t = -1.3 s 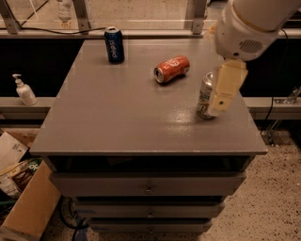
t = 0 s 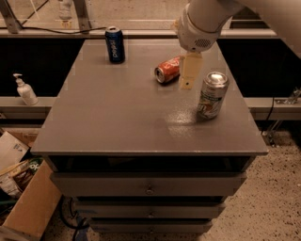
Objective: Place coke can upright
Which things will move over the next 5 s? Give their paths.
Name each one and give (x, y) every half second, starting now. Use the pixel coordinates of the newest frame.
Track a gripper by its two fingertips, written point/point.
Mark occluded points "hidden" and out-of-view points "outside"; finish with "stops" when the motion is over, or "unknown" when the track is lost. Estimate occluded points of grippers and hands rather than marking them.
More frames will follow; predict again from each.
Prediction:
red coke can: (172, 69) (172, 69) (172, 69) (172, 69) (172, 69) (170, 66) (171, 64) (172, 62) (169, 60) (169, 55) (177, 52)
robot gripper: (185, 89)/(172, 27) (182, 84)/(171, 25) (180, 82)/(169, 29) (179, 81)/(167, 34) (178, 81)/(166, 41) (177, 74)/(170, 55) (179, 71)/(173, 55) (179, 71)/(174, 55) (174, 71)/(171, 54) (172, 67)/(171, 50) (179, 64)/(178, 48)

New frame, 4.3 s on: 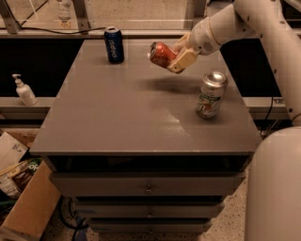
red coke can: (167, 57) (174, 52) (182, 51) (185, 52) (189, 51) (194, 50) (201, 50) (203, 55) (209, 59) (214, 62) (214, 61)
robot gripper: (171, 69)/(169, 52) (176, 65)/(175, 48) (184, 64)/(183, 48) (185, 65)/(186, 49) (188, 64)/(190, 49) (191, 62)/(194, 48) (197, 62)/(200, 49) (199, 65)/(203, 53) (203, 70)/(208, 58) (206, 72)/(212, 61) (206, 72)/(212, 61)

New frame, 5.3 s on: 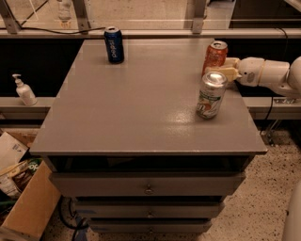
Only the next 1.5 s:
robot gripper: (206, 72)/(212, 61) (215, 75)/(225, 59) (223, 77)/(238, 56) (228, 79)/(247, 54)

